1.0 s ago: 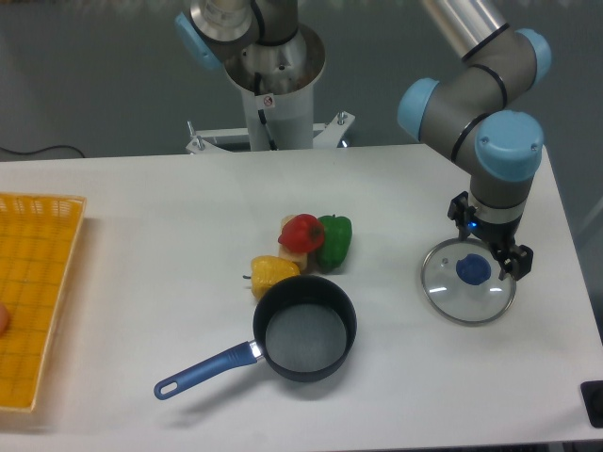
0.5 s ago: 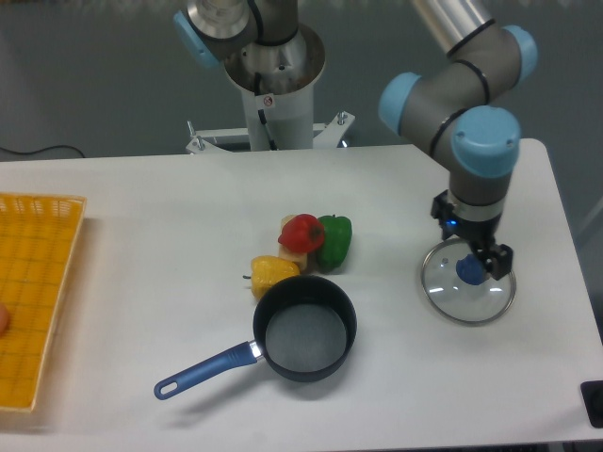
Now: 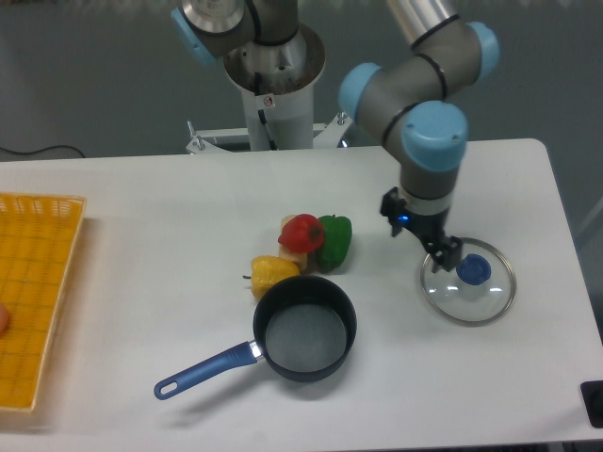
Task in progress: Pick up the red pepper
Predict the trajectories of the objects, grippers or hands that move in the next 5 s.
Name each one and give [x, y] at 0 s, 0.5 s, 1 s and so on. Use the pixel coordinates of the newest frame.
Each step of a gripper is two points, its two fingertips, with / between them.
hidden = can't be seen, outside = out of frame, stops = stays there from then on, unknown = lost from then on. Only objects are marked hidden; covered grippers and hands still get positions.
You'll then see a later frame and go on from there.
gripper: [435, 268]/[398, 234] [391, 253]/[351, 226] [351, 250]/[323, 210] [317, 246]/[306, 199] [308, 250]/[299, 203] [305, 254]/[297, 208] [307, 250]/[299, 204] [306, 252]/[297, 206] [312, 253]/[302, 208] [315, 249]/[306, 219] [315, 248]/[307, 221]

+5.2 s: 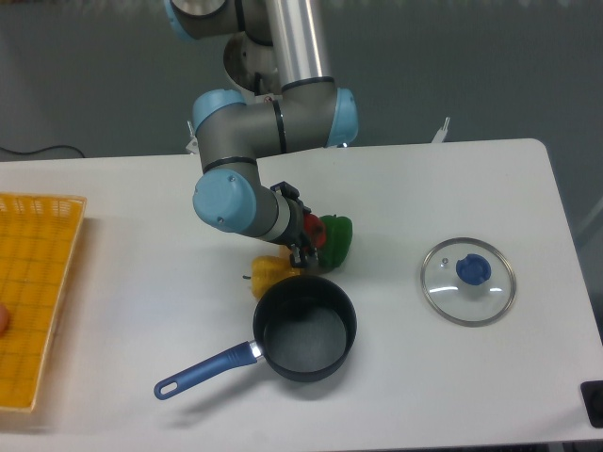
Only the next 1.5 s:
red pepper: [305, 232] [310, 248] [325, 250] [332, 251]
gripper: [315, 245]/[308, 218] [328, 256]/[316, 230] [346, 258]/[330, 233] [354, 259]/[337, 234]

